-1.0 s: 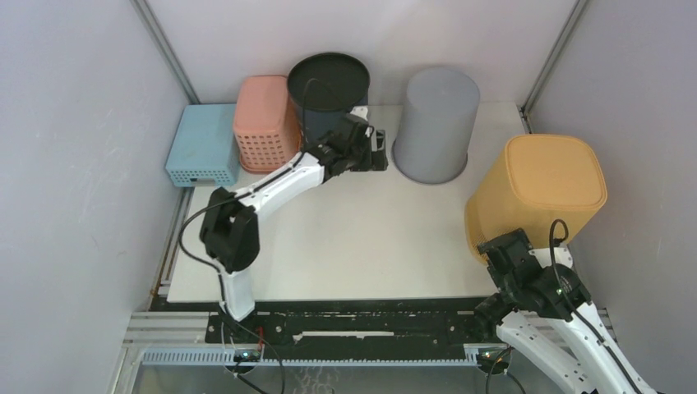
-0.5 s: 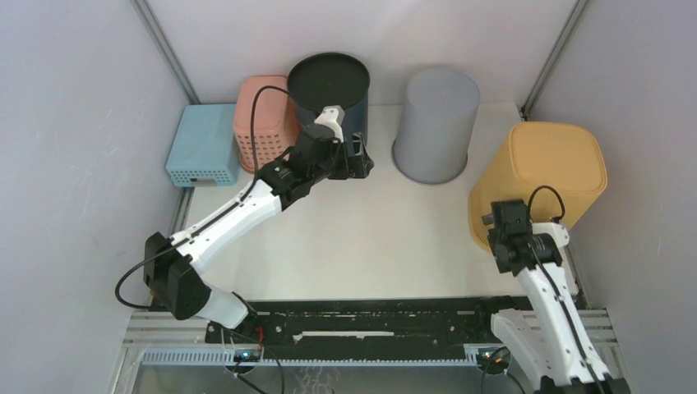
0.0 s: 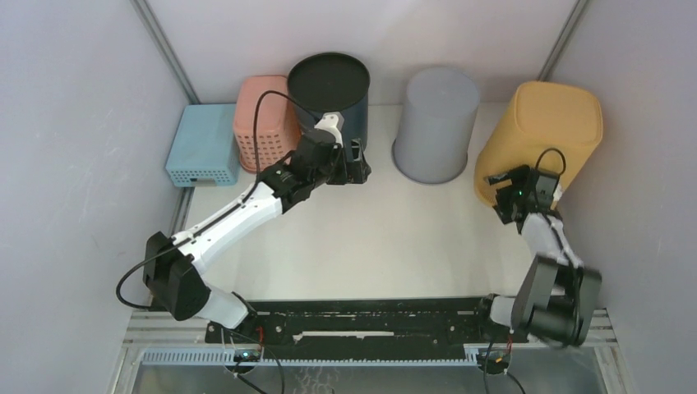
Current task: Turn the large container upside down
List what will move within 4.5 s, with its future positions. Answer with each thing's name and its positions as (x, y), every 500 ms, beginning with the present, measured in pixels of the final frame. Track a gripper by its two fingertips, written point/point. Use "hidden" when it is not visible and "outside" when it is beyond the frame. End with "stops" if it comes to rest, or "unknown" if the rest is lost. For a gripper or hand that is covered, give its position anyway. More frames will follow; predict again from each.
large yellow bin: (538, 143) (529, 112) (528, 106) stops
grey round bin: (436, 125) (437, 125) (442, 117) (434, 102) stops
robot's left gripper: (341, 169)/(369, 169) (374, 165)/(401, 166) (422, 149)/(448, 148) (396, 122)/(419, 118) (370, 135)/(399, 144) (241, 184)/(271, 176) (224, 197)/(251, 187) (210, 184)/(238, 173) (211, 198)/(239, 187) (222, 197)/(251, 190)
robot's right gripper: (486, 180)/(494, 205) (475, 149)/(484, 172) (466, 169)/(483, 184) (446, 192)/(465, 206) (435, 197)/(459, 202) (465, 195)/(494, 203) (471, 197)/(499, 208) (463, 190)/(492, 198) stops

